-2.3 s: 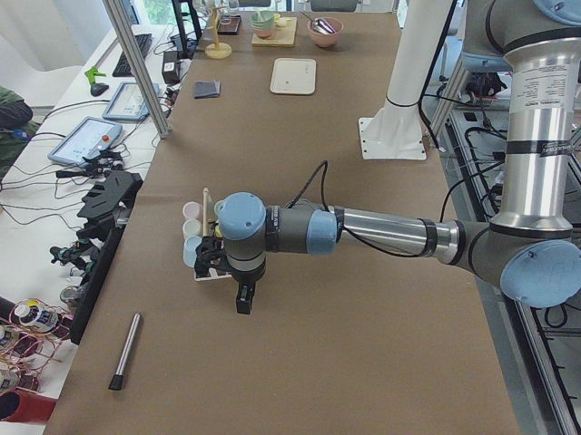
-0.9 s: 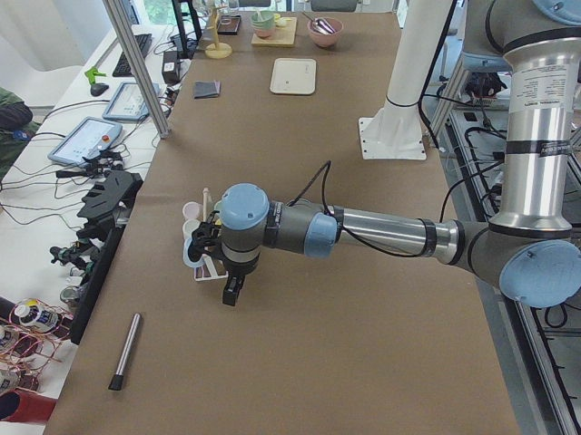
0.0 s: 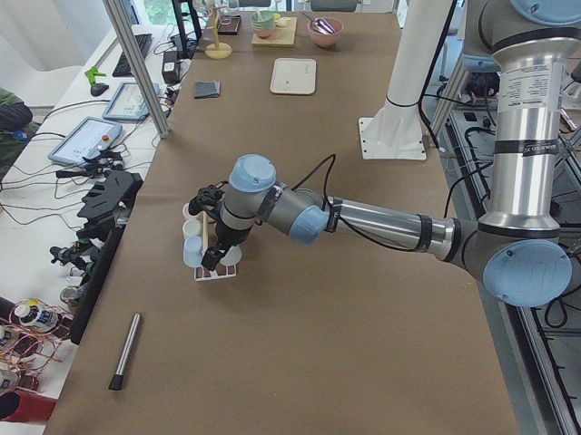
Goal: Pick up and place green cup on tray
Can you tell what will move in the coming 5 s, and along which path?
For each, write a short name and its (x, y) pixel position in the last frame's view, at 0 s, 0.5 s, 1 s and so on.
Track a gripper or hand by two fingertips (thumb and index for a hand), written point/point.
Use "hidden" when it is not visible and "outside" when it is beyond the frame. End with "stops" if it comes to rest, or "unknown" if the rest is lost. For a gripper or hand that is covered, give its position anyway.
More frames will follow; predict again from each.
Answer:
person's hand: outside outside outside outside outside (10, 128)/(16, 133) (34, 129)/(44, 132) stops
robot's left gripper: (210, 268)/(232, 246) (194, 240)/(220, 224) (187, 217)/(215, 211) (187, 204)/(216, 209) (185, 192)/(211, 207) (190, 181)/(213, 200) (201, 178)/(219, 200) (212, 179)/(227, 203) (229, 182)/(240, 205) (232, 192)/(242, 215) (232, 199)/(241, 222)
robot's right gripper: outside outside (295, 1)/outside (293, 5)/outside (288, 17)/(290, 9) (288, 31)/(289, 23) (291, 43)/(290, 35) (286, 53)/(286, 45) (285, 58)/(285, 50) (284, 61)/(285, 54) (285, 62)/(286, 56)

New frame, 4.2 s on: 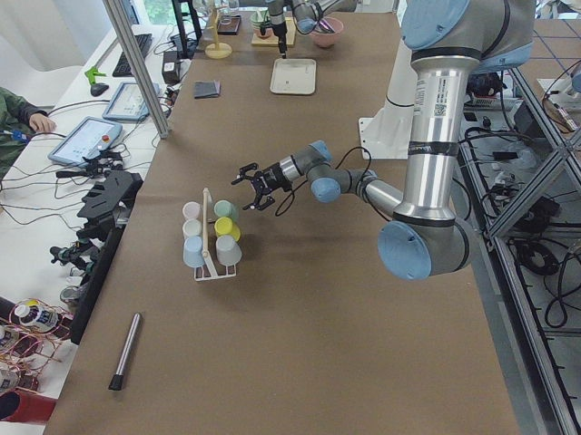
cream rectangular tray: (293, 76) (293, 76) (293, 76) (293, 76) (293, 76) (291, 77) (289, 78) (281, 82) (268, 87) (266, 96) (264, 106)
robot's left gripper: (232, 185)/(242, 208) (232, 196)/(242, 219) (232, 199)/(241, 222) (231, 199)/(241, 221) (230, 200)/(239, 223) (228, 203)/(237, 226) (223, 199)/(232, 222) (220, 198)/(229, 221) (216, 205)/(225, 228) stops
robot's right gripper: (284, 60)/(285, 52) (285, 61)/(286, 55) (285, 62)/(286, 57) (285, 62)/(286, 60) (285, 62)/(285, 61) (286, 62)/(286, 62) (284, 60)/(284, 59) (275, 58)/(275, 58) (265, 62)/(265, 62) (261, 69)/(261, 69) (262, 76)/(262, 76)

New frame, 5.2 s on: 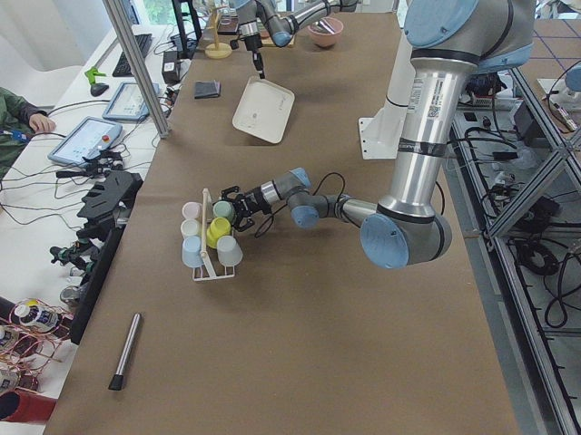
pale green cup: (224, 211) (222, 209) (221, 206) (219, 203) (219, 199) (220, 194) (222, 189) (223, 184) (225, 165) (227, 148) (232, 133)
cream rectangular tray: (263, 110) (267, 118) (271, 127) (274, 134) (277, 138) stops
robot's left gripper: (214, 206)/(223, 229) (212, 206)/(219, 224) (211, 204)/(218, 221) (210, 201)/(216, 218) (210, 196)/(214, 213) (211, 195)/(214, 212) (212, 192)/(215, 209) (215, 180)/(217, 198) (217, 160)/(218, 177) (218, 147)/(220, 165) (226, 127)/(229, 146)
robot's right gripper: (262, 80)/(262, 80) (262, 93)/(263, 93) (264, 102)/(264, 102) (267, 109)/(267, 109) (266, 113)/(266, 113) (262, 100)/(263, 96) (262, 73)/(263, 67) (274, 47)/(275, 40) (284, 28)/(284, 20) (291, 15)/(291, 6) (298, 8)/outside

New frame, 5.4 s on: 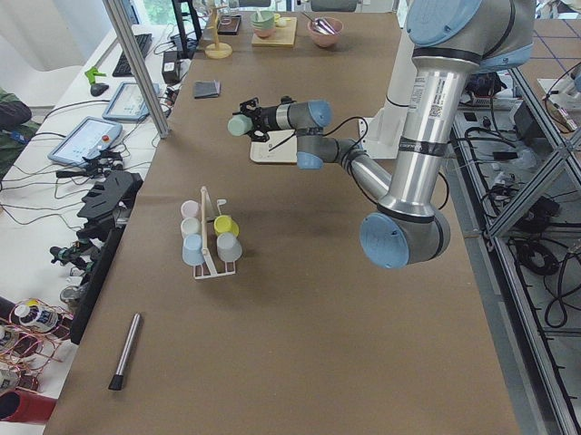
pale green cup: (240, 125) (249, 116) (259, 111) (265, 111) (266, 114) (267, 118) (270, 121) (273, 122) (276, 124) stops
robot's left gripper: (234, 115)/(240, 133) (243, 103)/(254, 116) (251, 100)/(264, 106) (256, 107)/(270, 106) (258, 114)/(270, 110) (255, 116)/(267, 112) (264, 121)/(276, 117) (271, 116)/(284, 112) (270, 116)/(283, 112) (270, 119)/(283, 115) (270, 122)/(282, 118)

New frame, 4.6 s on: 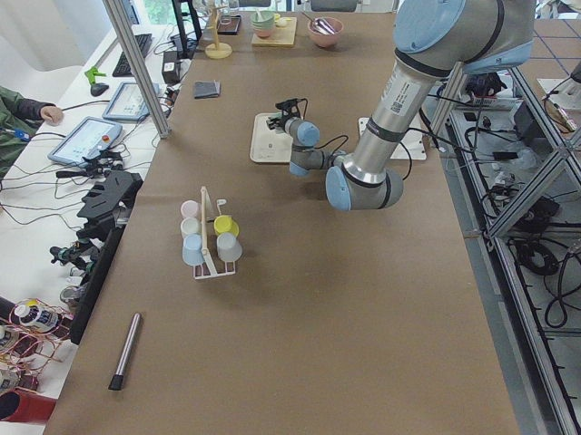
person's hand: (51, 121)/(56, 124) (51, 121)/(56, 124) (51, 121)/(56, 124) (51, 121)/(56, 124) (51, 121)/(56, 124) (51, 121)/(56, 124) (51, 121)/(56, 124) (51, 121)/(56, 124) (51, 121)/(56, 124) (51, 121)/(56, 124) (38, 112)/(42, 112)
robot's left gripper: (270, 119)/(283, 115) (269, 123)/(282, 119) (269, 124)/(282, 120) (268, 130)/(285, 124) (270, 138)/(288, 132) (272, 125)/(291, 119) (254, 118)/(272, 113) (230, 139)/(247, 137) (194, 152)/(216, 156) (175, 215)/(199, 202) (219, 300)/(229, 269)

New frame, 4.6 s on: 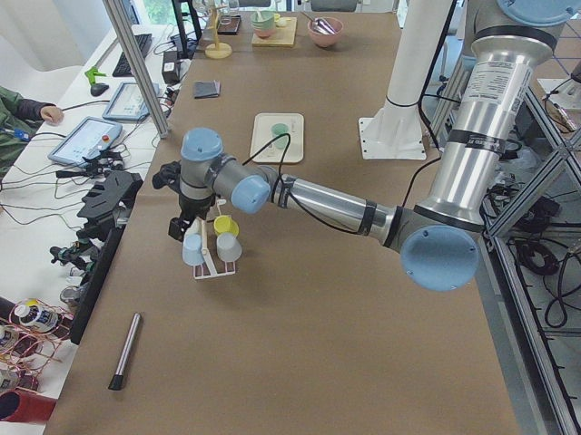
person's hand: (51, 121)/(56, 124) (34, 108)/(37, 108) (16, 96)/(18, 92) (1, 85)/(1, 78) outside outside outside outside outside outside outside
robot's left gripper: (182, 239)/(203, 220) (231, 313)/(238, 280) (245, 321)/(248, 287) (248, 323)/(253, 290) (256, 327)/(262, 293) stops

